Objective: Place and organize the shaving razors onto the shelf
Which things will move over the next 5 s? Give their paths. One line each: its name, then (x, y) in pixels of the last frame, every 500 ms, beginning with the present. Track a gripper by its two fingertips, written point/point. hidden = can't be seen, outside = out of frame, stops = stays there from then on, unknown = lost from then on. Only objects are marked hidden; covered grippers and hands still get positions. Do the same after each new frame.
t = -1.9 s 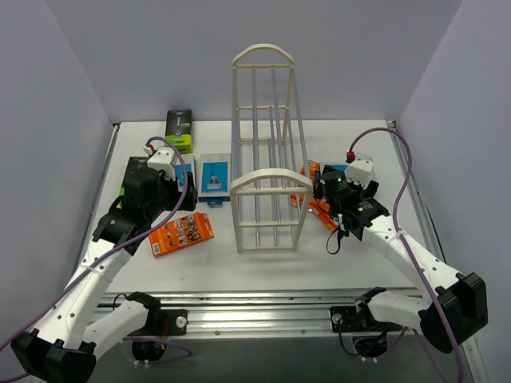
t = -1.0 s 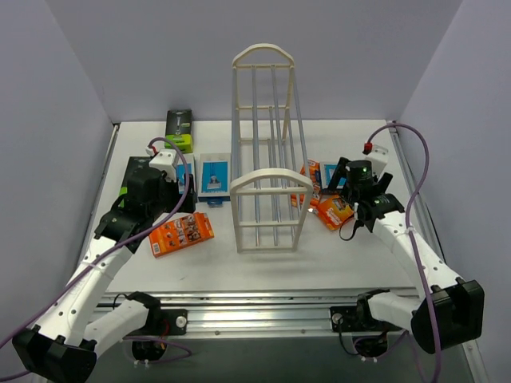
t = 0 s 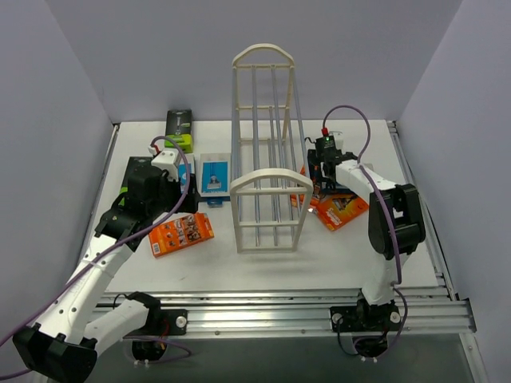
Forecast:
blue and white Harry's razor box: (348, 179) (355, 181) (363, 183) (365, 182) (359, 179) (355, 163) (353, 133) (342, 114) (324, 104) (312, 100) (295, 102)
orange razor pack with picture strip: (308, 186) (308, 186) (309, 179) (312, 174) stops
robot's left gripper: (172, 192)/(199, 196) (168, 191)/(196, 194) (156, 189)/(185, 191) (157, 189)/(186, 191) (158, 187)/(187, 190) (164, 187)/(192, 191) (166, 187)/(194, 192) stops
robot's right gripper: (315, 177)/(341, 179) (325, 177)/(339, 178) (338, 172)/(340, 172) (347, 172)/(349, 172) (357, 156)/(359, 156) (366, 138)/(369, 139) (365, 107)/(368, 108) (346, 87)/(348, 88) (328, 76)/(330, 76) (318, 73)/(320, 73) (307, 70)/(309, 69)

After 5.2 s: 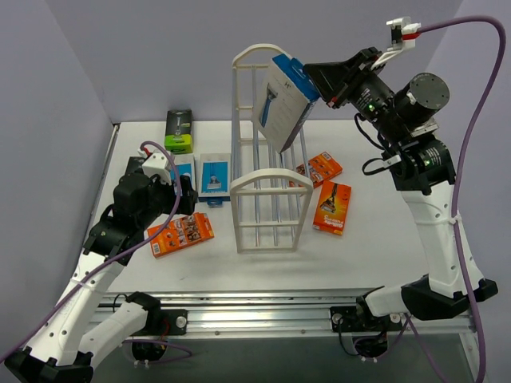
blue and white Harry's razor box: (284, 103) (278, 105) (261, 113) (264, 114) (276, 125) (281, 131) (284, 130) (276, 124) (270, 116) (269, 107) (269, 97)
robot's left gripper: (169, 187)/(197, 193) (169, 187)/(197, 193) (170, 188)/(197, 193) (171, 188)/(198, 193) (171, 187)/(198, 193) (172, 187)/(199, 193) (173, 188)/(200, 194) (175, 188)/(201, 194) (177, 189)/(203, 195) stops
robot's right gripper: (305, 65)/(307, 65) (290, 64)/(292, 64) (270, 66)/(271, 66) (287, 65)/(288, 66) (319, 89)/(321, 90) (325, 113)/(326, 114) (330, 112)/(331, 113) (319, 109)/(321, 111) (315, 105)/(316, 106) (315, 96)/(316, 98) (314, 90)/(315, 92)

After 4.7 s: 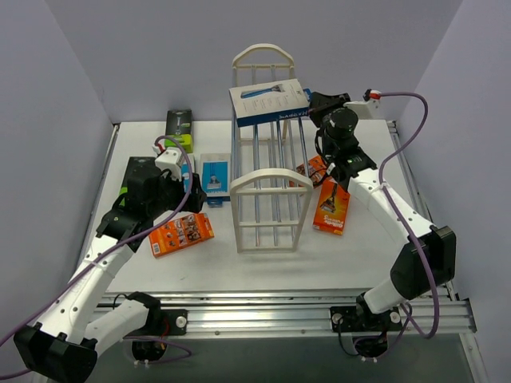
blue and white Harry's razor box: (269, 102) (269, 93) (268, 86) (268, 84) (267, 81) (266, 80) stops
robot's right gripper: (315, 93)/(316, 95) (314, 86)/(315, 88) (312, 81)/(313, 82) (311, 79)/(312, 80) (310, 77)/(311, 79) (308, 76)/(309, 78) (308, 75)/(310, 77) (306, 73)/(311, 80) (306, 69)/(316, 83) (314, 64)/(325, 82) (344, 81)/(356, 101)

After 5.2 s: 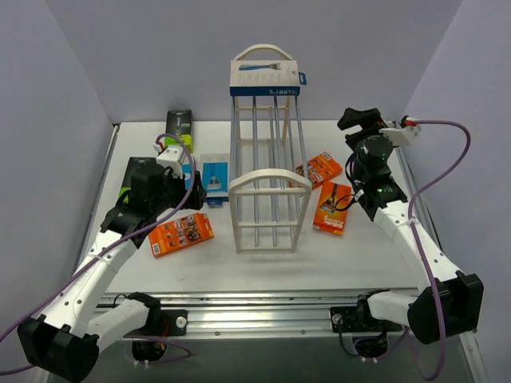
blue and white Harry's razor box: (180, 179) (180, 179) (180, 179) (180, 179) (180, 179) (183, 177) (184, 175) (174, 174) (157, 169) (139, 164) (140, 149)
robot's left gripper: (179, 187)/(205, 192) (162, 186)/(189, 185) (158, 205)/(174, 190) (170, 212)/(179, 194) (171, 211)/(179, 193) (175, 204)/(179, 196) (176, 194)/(176, 194) (163, 190)/(163, 190) (149, 181)/(149, 181) (132, 153)/(132, 153) (133, 146)/(133, 146)
robot's right gripper: (349, 109)/(364, 128) (336, 161)/(355, 176) (335, 177)/(355, 190) (332, 186)/(351, 197) (330, 185)/(349, 196) (330, 185)/(349, 196) (330, 185)/(349, 196) (333, 185)/(352, 196) (336, 176)/(354, 185) (332, 151)/(351, 158) (313, 140)/(332, 138)

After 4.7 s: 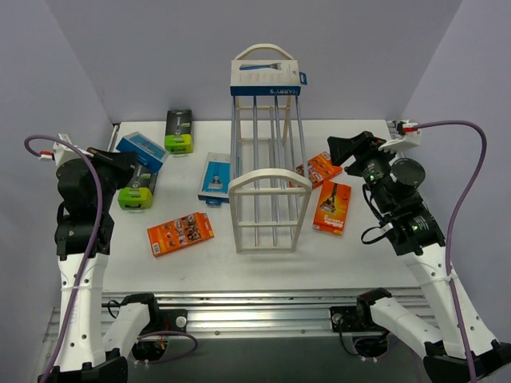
blue and white Harry's razor box: (142, 153) (137, 146) (139, 145) (143, 158) (146, 167) (149, 170) (156, 167) (163, 163) (178, 148) (209, 129) (214, 157)
robot's left gripper: (133, 152)/(133, 152) (131, 137)/(131, 137) (130, 130)/(130, 130) (135, 141)/(135, 141) (143, 157)/(143, 157) (150, 165)/(150, 165) (152, 166)/(152, 166) (145, 160)/(154, 146) (148, 149)/(151, 136) (165, 143)/(166, 125) (170, 136)/(167, 116)
robot's right gripper: (330, 138)/(350, 143) (297, 144)/(316, 131) (230, 170)/(249, 143) (170, 203)/(189, 166) (160, 205)/(180, 171) (154, 200)/(171, 172) (160, 186)/(169, 175) (164, 184)/(172, 172) (184, 164)/(194, 153) (217, 139)/(229, 128) (219, 171)/(227, 158)

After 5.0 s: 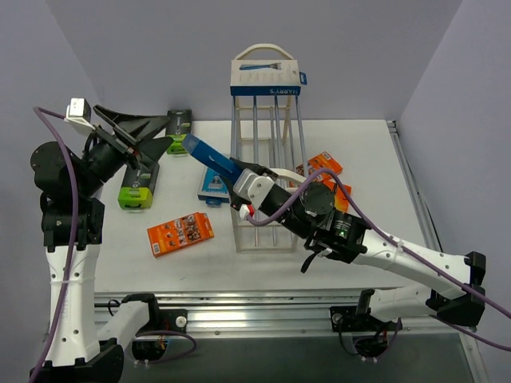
blue and white Harry's razor box: (214, 160) (210, 157) (209, 163) (206, 169) (204, 169) (201, 161) (186, 142) (168, 119) (157, 109) stops
robot's left gripper: (171, 137)/(167, 117) (180, 148)/(175, 127) (185, 153)/(180, 131) (189, 158)/(185, 136) (191, 152)/(190, 149) (191, 150)/(189, 146) (168, 127)/(166, 124) (146, 100)/(143, 97) (131, 94)/(129, 94) (127, 94)/(125, 94) (127, 98)/(124, 98)
robot's right gripper: (220, 172)/(228, 159) (220, 174)/(226, 161) (217, 186)/(221, 174) (214, 192)/(216, 180) (211, 197)/(213, 186) (212, 200)/(218, 172) (215, 198)/(229, 160) (219, 159)/(248, 124) (228, 131)/(248, 122) (207, 143)/(221, 143) (190, 148)/(201, 147)

